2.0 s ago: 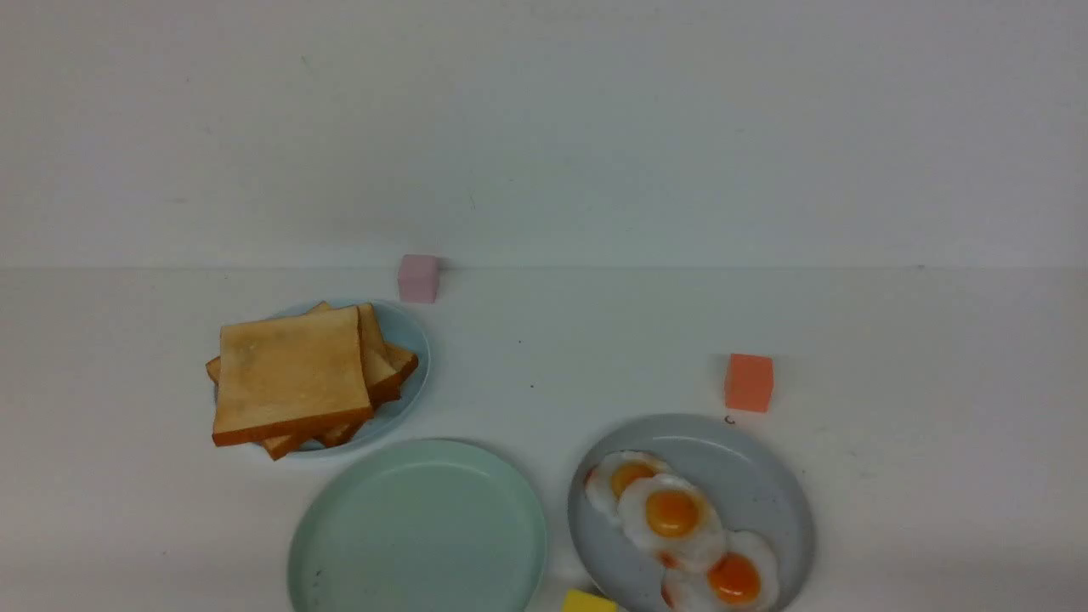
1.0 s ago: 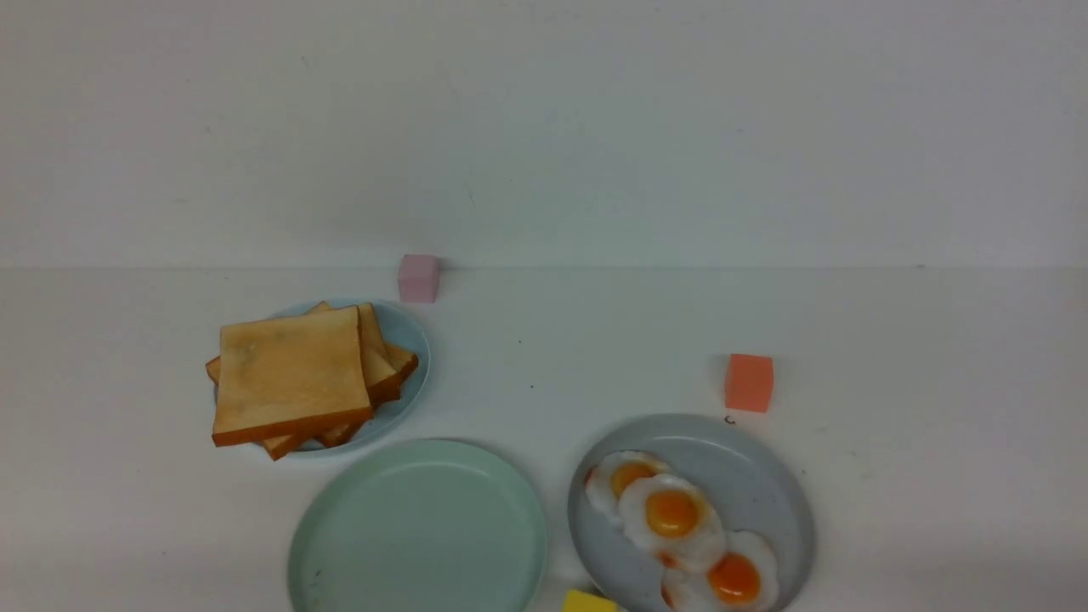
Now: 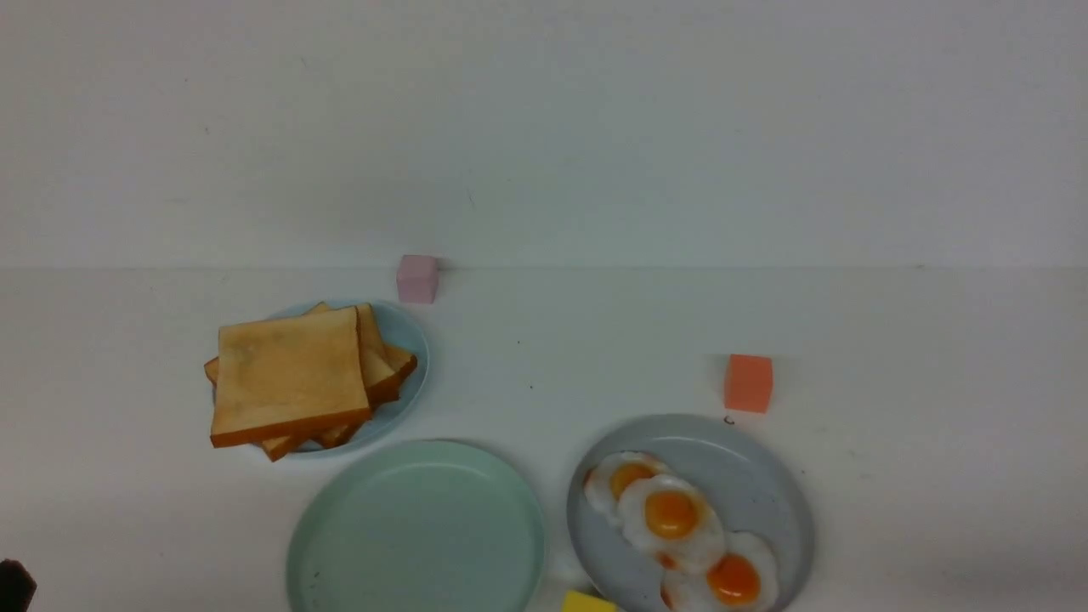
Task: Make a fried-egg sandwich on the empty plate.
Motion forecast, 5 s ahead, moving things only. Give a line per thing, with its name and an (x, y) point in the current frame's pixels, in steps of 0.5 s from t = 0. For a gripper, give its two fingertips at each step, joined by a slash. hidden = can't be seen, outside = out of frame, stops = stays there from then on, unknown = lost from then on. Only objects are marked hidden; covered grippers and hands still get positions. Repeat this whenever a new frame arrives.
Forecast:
toast slice: (291, 376) (291, 376) (291, 376) (291, 376) (291, 376) (284, 355) (275, 329) (298, 354) (367, 456) (421, 540) (418, 549)
robot's left gripper: outside/(17, 590) outside (60, 363)/(99, 338) (169, 401)/(200, 377) (173, 427)/(222, 387) (223, 425)/(268, 389) (230, 407)/(246, 396) (301, 359)/(315, 351) (341, 528)/(356, 521) (339, 580)/(389, 553) (219, 436)/(295, 417)
robot's right gripper: outside outside outside (922, 508)/(962, 507) (915, 525)/(960, 521) (914, 545)/(959, 540) (917, 563)/(962, 558) (926, 567)/(971, 560) (919, 523)/(965, 518) (900, 496)/(945, 493) (800, 474)/(844, 471)

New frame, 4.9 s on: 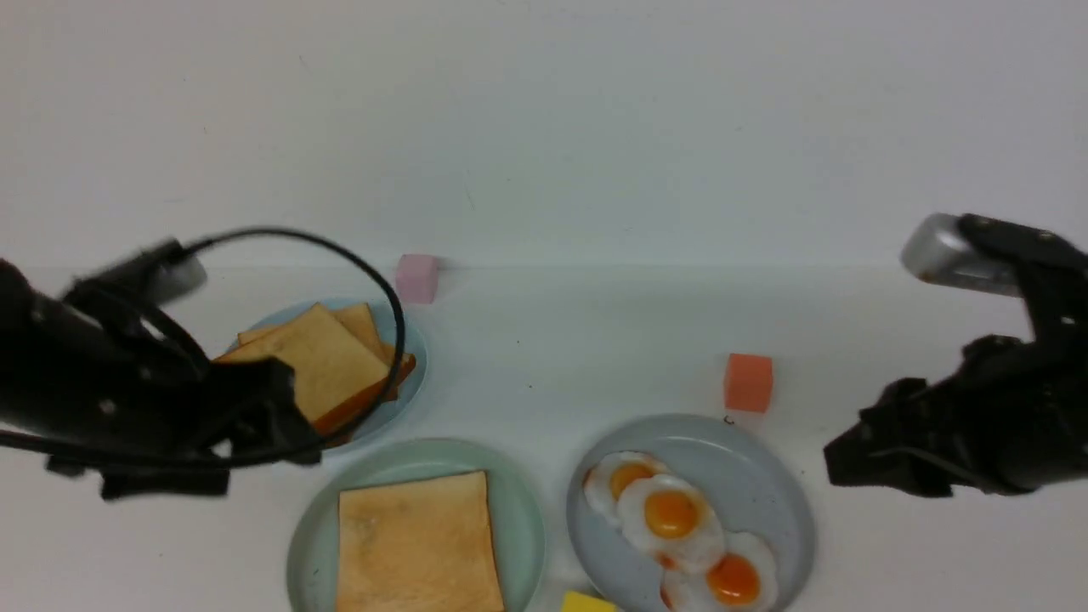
fried egg: (672, 522) (672, 522) (672, 522) (672, 522) (672, 522) (670, 523) (663, 501) (561, 469) (417, 501) (433, 529) (433, 529)
robot's left gripper: (237, 479)/(318, 452) (330, 533)/(336, 536) outside outside outside outside outside (383, 609)/(387, 610) (181, 551)/(187, 554) (180, 536)/(188, 537) (212, 416)/(219, 416)
robot's right gripper: (827, 468)/(873, 466) (722, 471)/(759, 466) (708, 469)/(737, 466) (680, 483)/(704, 486) (683, 481)/(703, 483) (683, 489)/(706, 491) (684, 504)/(697, 506) (616, 387)/(622, 387) (449, 479)/(458, 475) (448, 417)/(489, 402) (595, 331)/(641, 301)

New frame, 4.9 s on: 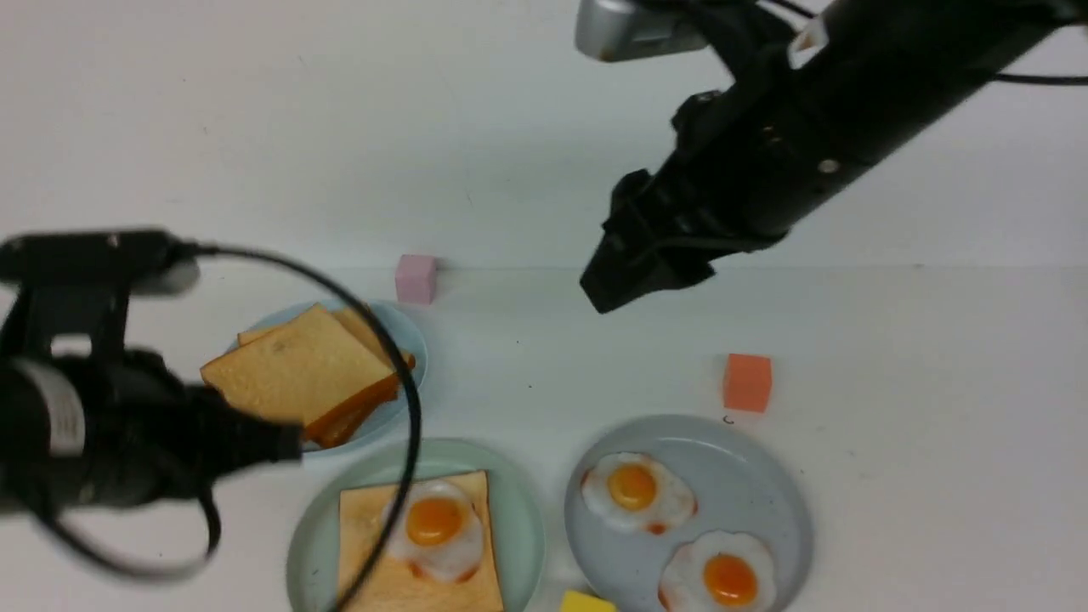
toast slice: (299, 381) (299, 381) (299, 371) (298, 355) (297, 338) (340, 406) (382, 474) (416, 529) stops
robot's left gripper: (243, 445)/(250, 445) (157, 405)/(169, 394) (195, 399)/(243, 357) (225, 394)/(257, 366) (226, 316)/(232, 312) (362, 468)/(367, 465) (343, 490)/(361, 479) (259, 443)/(325, 420) (252, 446)/(254, 447) (230, 582)/(230, 582) (230, 575)/(230, 575)
robot's right gripper: (593, 294)/(640, 270) (575, 527)/(616, 472) (574, 525)/(615, 470) (576, 527)/(616, 473) (581, 537)/(621, 482) (581, 538)/(624, 486) (583, 539)/(626, 487) (687, 404)/(687, 404) (919, 421)/(919, 421) (979, 558)/(981, 557) (976, 575)/(979, 574)

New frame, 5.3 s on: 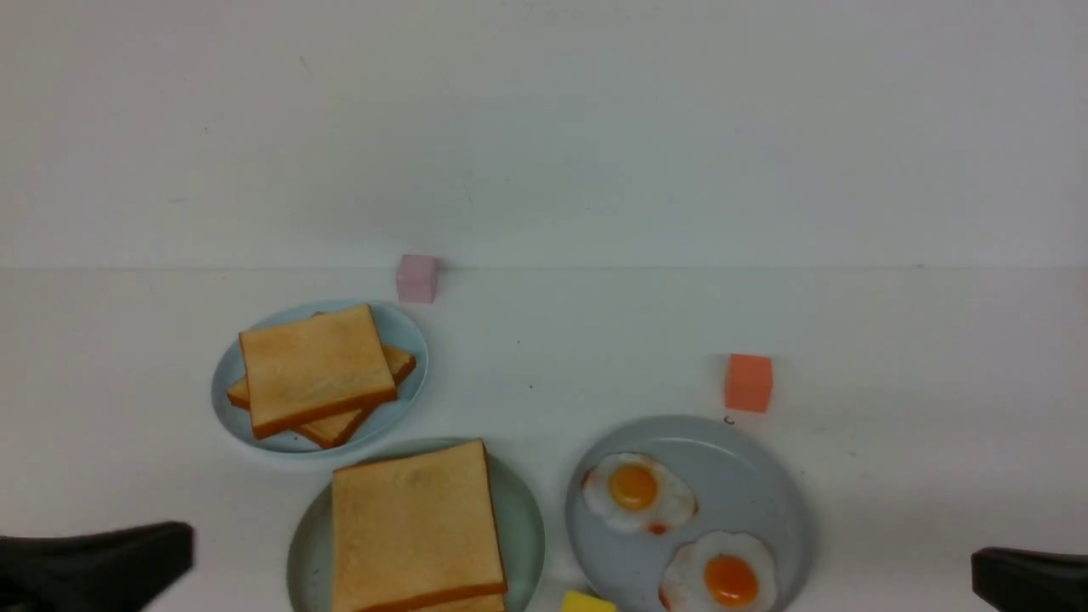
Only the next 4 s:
robot's left gripper: (181, 546)/(181, 546) outside outside outside stops
robot's right gripper: (976, 577)/(979, 576) (975, 580)/(980, 577) (973, 592)/(981, 589) (972, 599)/(983, 594) outside outside stops

